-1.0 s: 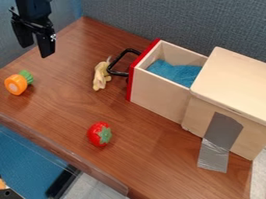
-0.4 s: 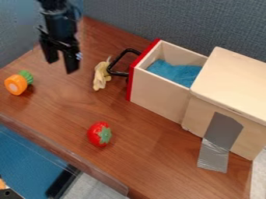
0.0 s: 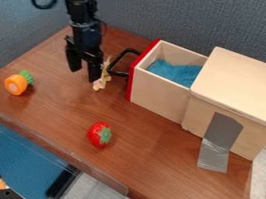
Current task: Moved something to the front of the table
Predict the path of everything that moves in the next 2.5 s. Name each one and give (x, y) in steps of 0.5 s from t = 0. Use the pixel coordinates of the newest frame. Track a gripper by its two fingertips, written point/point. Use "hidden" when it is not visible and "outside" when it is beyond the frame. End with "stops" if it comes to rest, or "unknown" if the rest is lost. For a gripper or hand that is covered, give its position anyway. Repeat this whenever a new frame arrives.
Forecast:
yellow plush bunny: (102, 74) (100, 72) (99, 70) (92, 71) (61, 63) (50, 94)
black robot gripper: (76, 70)/(95, 80) (80, 72)/(96, 81) (84, 75)/(97, 82) (79, 79)/(87, 84) (46, 75)/(54, 79) (35, 105)/(43, 109)

